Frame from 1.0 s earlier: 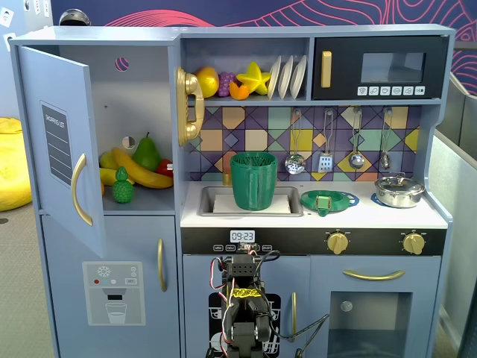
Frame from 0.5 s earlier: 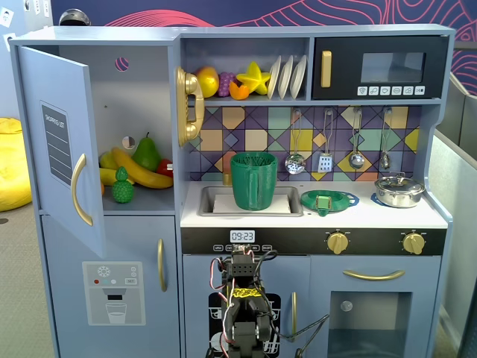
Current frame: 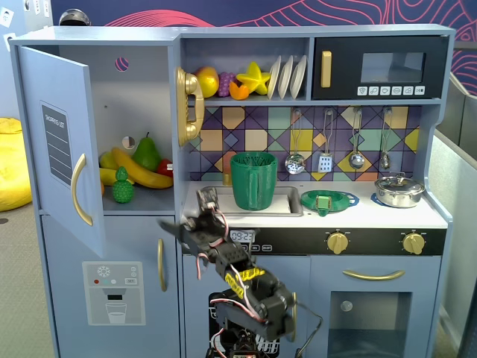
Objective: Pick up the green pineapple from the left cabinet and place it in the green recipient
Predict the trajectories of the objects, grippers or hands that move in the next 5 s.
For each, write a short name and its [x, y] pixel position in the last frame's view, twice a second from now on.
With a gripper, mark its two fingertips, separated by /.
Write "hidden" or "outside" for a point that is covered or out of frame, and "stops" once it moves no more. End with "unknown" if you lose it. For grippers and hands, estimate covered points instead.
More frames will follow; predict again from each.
green toy pineapple: [122, 186] [122, 186] [122, 186] [122, 186] [122, 186] [122, 186] [125, 187] [131, 188] [171, 175] hidden hidden
gripper: [181, 207]/[197, 204] [155, 182]/[174, 176] [145, 179]/[164, 174] [137, 181]/[156, 177] [131, 182]/[149, 177] [130, 179]/[149, 174] [125, 175]/[140, 171] [128, 175]/[134, 173] [166, 159]/[172, 155] [229, 135]/[236, 133] [246, 124]/[253, 123]

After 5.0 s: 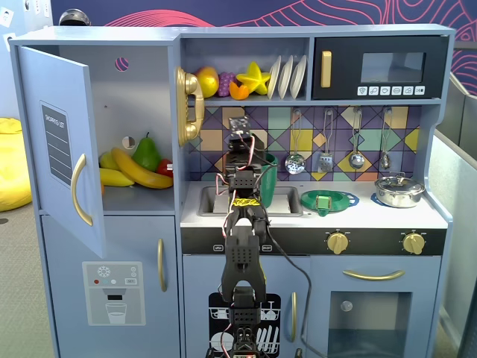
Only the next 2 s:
gripper: [246, 124]/[253, 123] [254, 131]/[263, 130] [253, 128]/[267, 128] [248, 148]/[262, 147] [250, 255]/[261, 256]

